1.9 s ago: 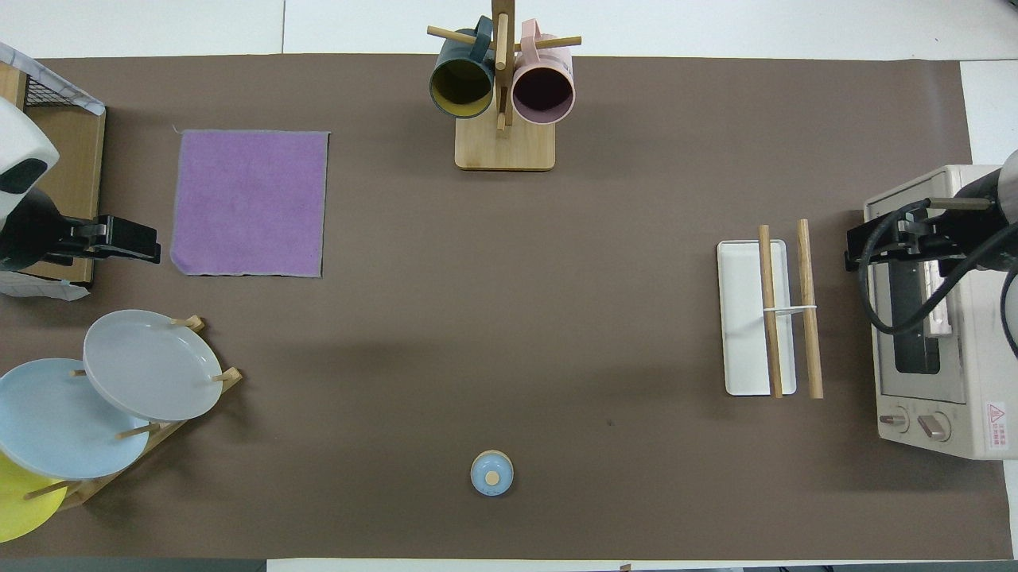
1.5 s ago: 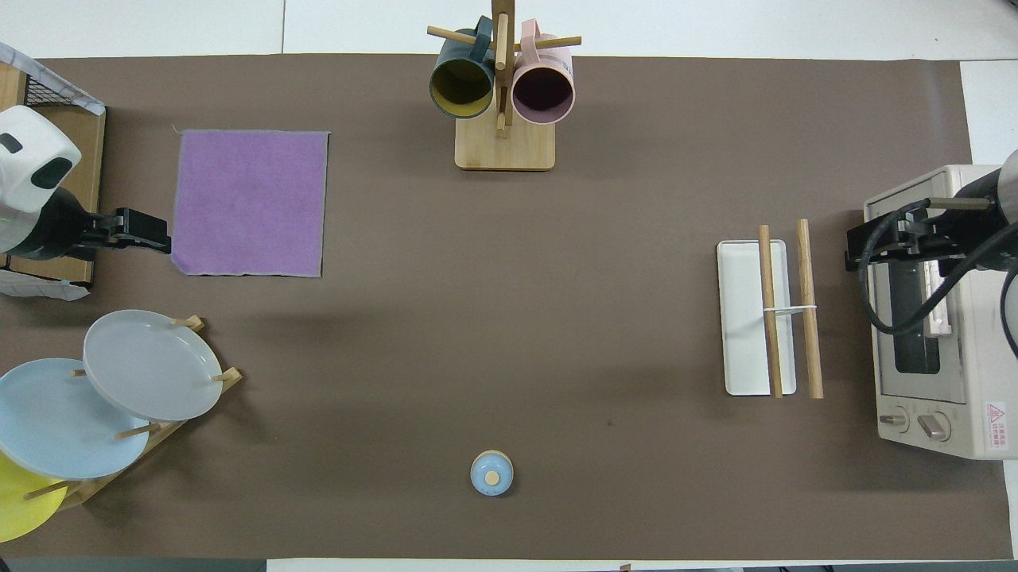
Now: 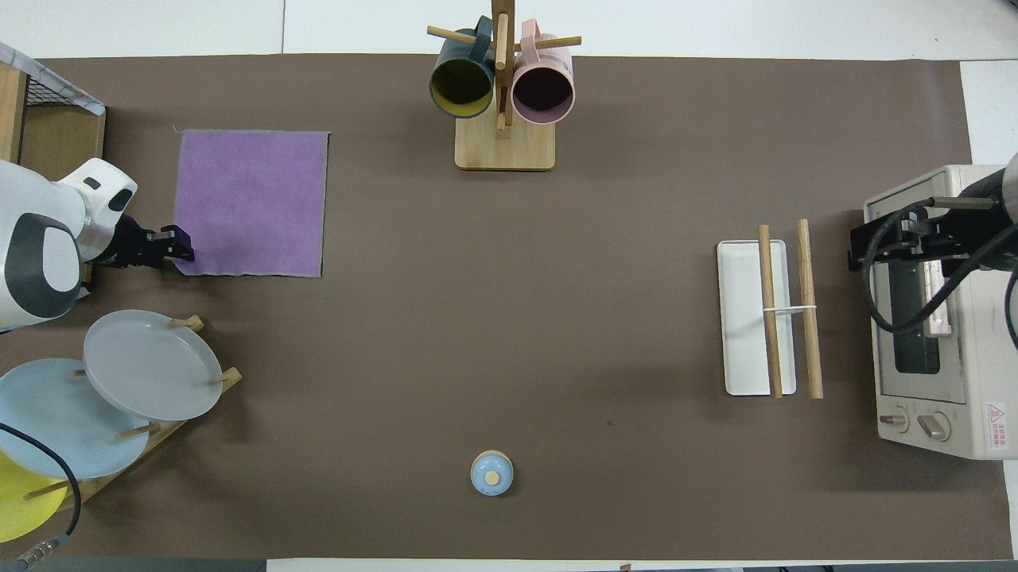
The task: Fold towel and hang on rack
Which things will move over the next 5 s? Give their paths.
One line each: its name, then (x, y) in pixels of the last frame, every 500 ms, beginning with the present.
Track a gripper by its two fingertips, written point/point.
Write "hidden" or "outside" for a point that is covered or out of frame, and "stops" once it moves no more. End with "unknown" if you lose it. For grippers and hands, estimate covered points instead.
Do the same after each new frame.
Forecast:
purple and grey towel: (250, 203) (250, 203) (250, 203) (255, 203) (282, 210) (307, 216) stops
robot's left gripper: (183, 255)/(160, 261) (176, 257)/(168, 259) (174, 258)/(173, 258) (182, 237)/(181, 237) (314, 264)/(313, 263) (312, 272)/(286, 263) (298, 252)/(241, 238) (295, 243)/(244, 237) (294, 243)/(259, 237) (280, 244)/(272, 243) (270, 234)/(269, 234)
robot's right gripper: (940, 265)/(851, 261) (834, 261)/(756, 253) (738, 283)/(679, 242) (625, 297)/(578, 235) (554, 321)/(509, 257) stops

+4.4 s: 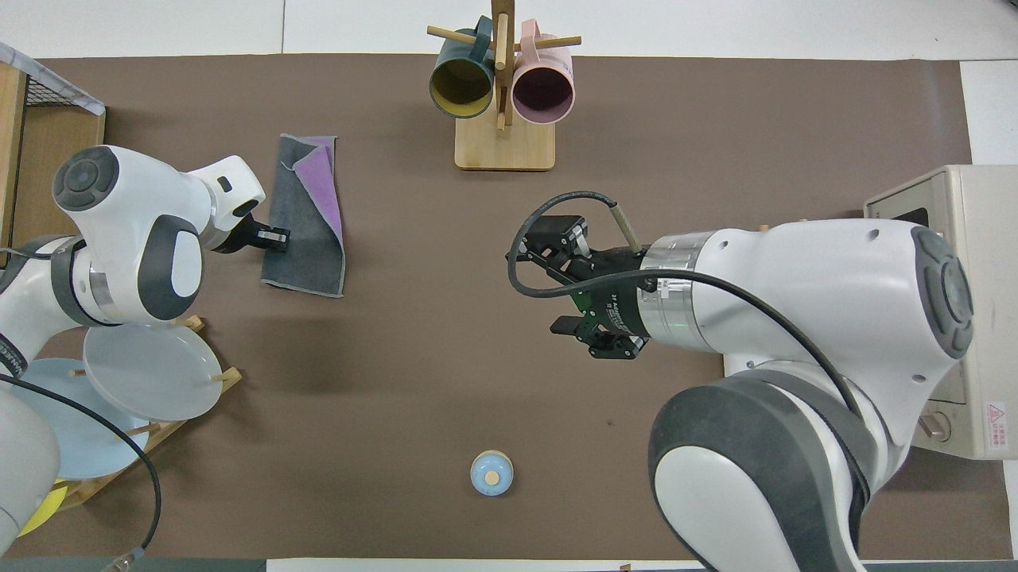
purple and grey towel: (307, 216) (303, 219) (304, 237) (335, 239) (356, 232) (394, 245) (394, 248) (393, 248) (402, 250) (422, 252) (493, 268)
robot's left gripper: (284, 243)/(268, 241) (273, 240)/(272, 240) (273, 220)/(272, 220) (312, 217)/(312, 218) (330, 195)/(330, 196) (374, 209)/(374, 211) (376, 209)/(376, 211) (377, 211)/(377, 212) (381, 206)/(383, 229) (359, 174)/(362, 258) (237, 157)/(222, 236)
robot's right gripper: (555, 322)/(514, 256) (554, 322)/(513, 257) (545, 329)/(506, 262) (483, 315)/(476, 232) (436, 287)/(452, 206) (409, 280)/(430, 199) (391, 284)/(404, 222) (410, 240)/(410, 238) (411, 239)/(411, 237) (413, 253)/(413, 251) (553, 256)/(553, 255)

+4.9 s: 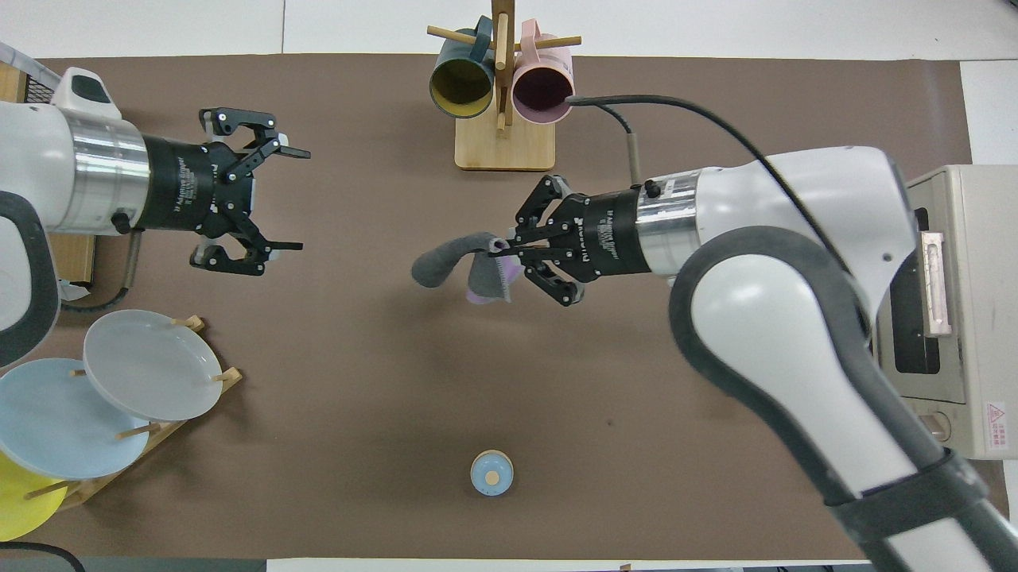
purple and grey towel: (472, 267) (610, 284) (670, 301) (719, 299) (761, 289) (776, 287) (781, 287) (785, 293) (792, 302) (778, 302) (776, 302)
robot's left gripper: (252, 155)/(240, 235) (177, 190)/(121, 235) (137, 221)/(55, 233) (153, 262)/(66, 268) stops
robot's right gripper: (539, 254)/(539, 253) (643, 292)/(642, 291) (709, 283)/(708, 283) (758, 273)/(757, 273) (822, 260)/(821, 261) (866, 269)/(865, 270) (869, 295)/(868, 296) (875, 310)/(874, 310) (881, 316)/(876, 318) (907, 303)/(859, 326) (925, 268)/(852, 289)

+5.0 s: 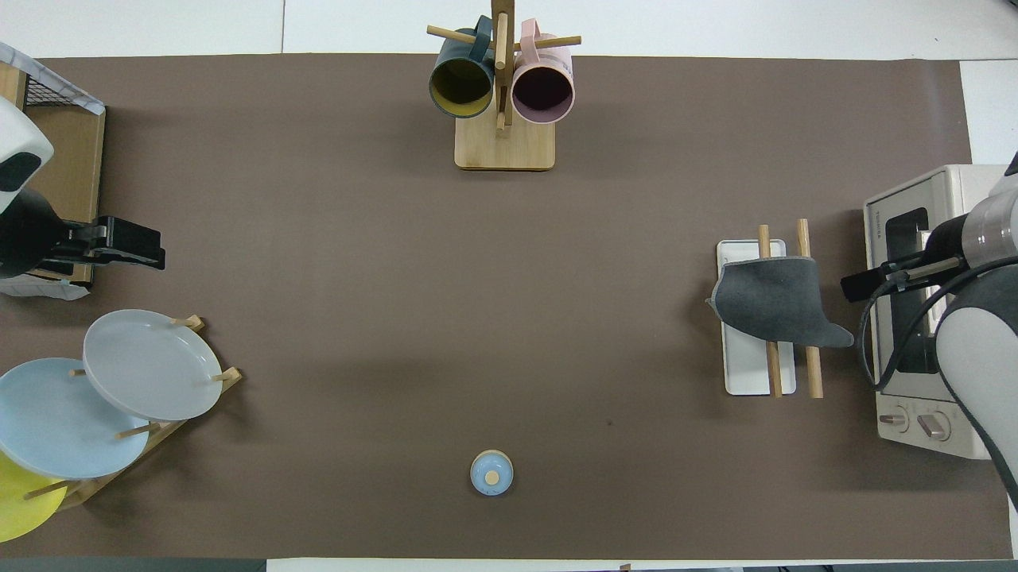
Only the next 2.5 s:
robot's right gripper: (924, 267)/(851, 289) (949, 254)/(865, 266) (953, 265)/(871, 275) (956, 262)/(872, 269) (958, 261)/(874, 268) (950, 259)/(865, 268)

